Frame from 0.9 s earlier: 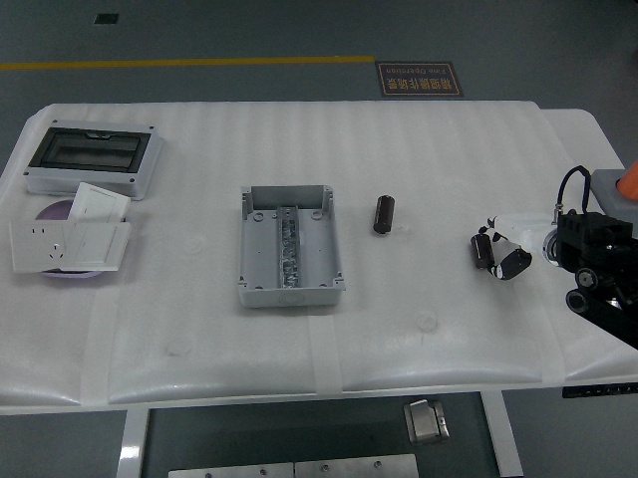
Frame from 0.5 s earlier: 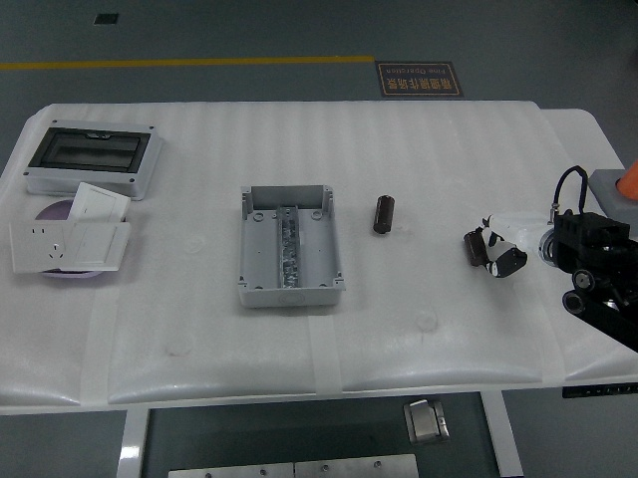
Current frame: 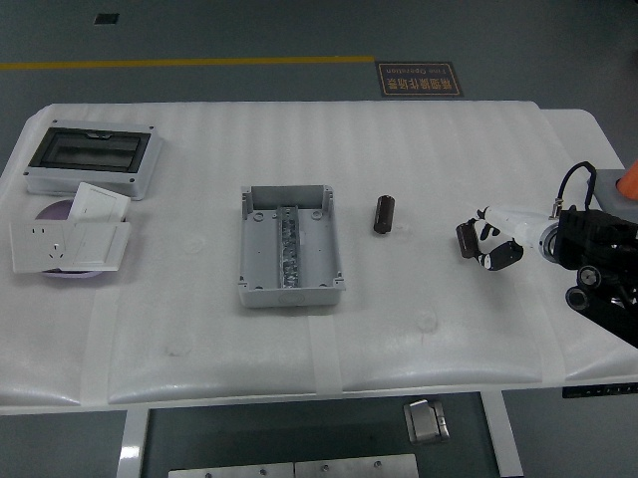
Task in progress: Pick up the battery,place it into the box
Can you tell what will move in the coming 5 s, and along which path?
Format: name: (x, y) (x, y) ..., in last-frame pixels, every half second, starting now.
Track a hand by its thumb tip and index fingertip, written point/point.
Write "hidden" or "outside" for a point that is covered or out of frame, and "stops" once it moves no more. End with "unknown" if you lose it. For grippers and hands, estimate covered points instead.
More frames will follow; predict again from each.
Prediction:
dark cylindrical battery: (468, 240) (383, 194) (298, 214) (315, 245) (326, 264) stops
dark cylindrical battery: (384, 214) (384, 214) (384, 214) (384, 214) (384, 214) (384, 214) (384, 214) (387, 212) (372, 188) (279, 210) (259, 263)
right robot hand: (476, 254)/(470, 222) (390, 213)/(385, 173) (304, 234)/(295, 194) (332, 222)/(337, 165) (360, 224)/(370, 161) (376, 238)/(384, 181) (377, 233)/(386, 183) (384, 229)/(386, 193) (372, 208)/(372, 166) (281, 235)/(273, 183) (287, 246)/(294, 180)

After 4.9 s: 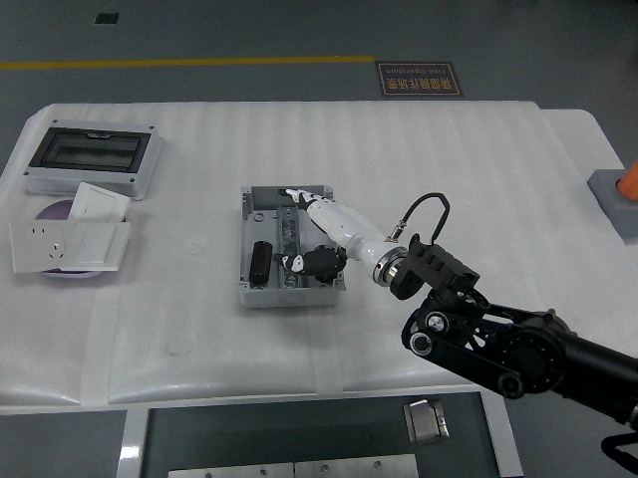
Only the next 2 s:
right robot hand: (274, 257)/(278, 191) (338, 201)/(359, 134) (450, 147)/(492, 102) (541, 102)/(588, 76) (576, 89)/(627, 66)

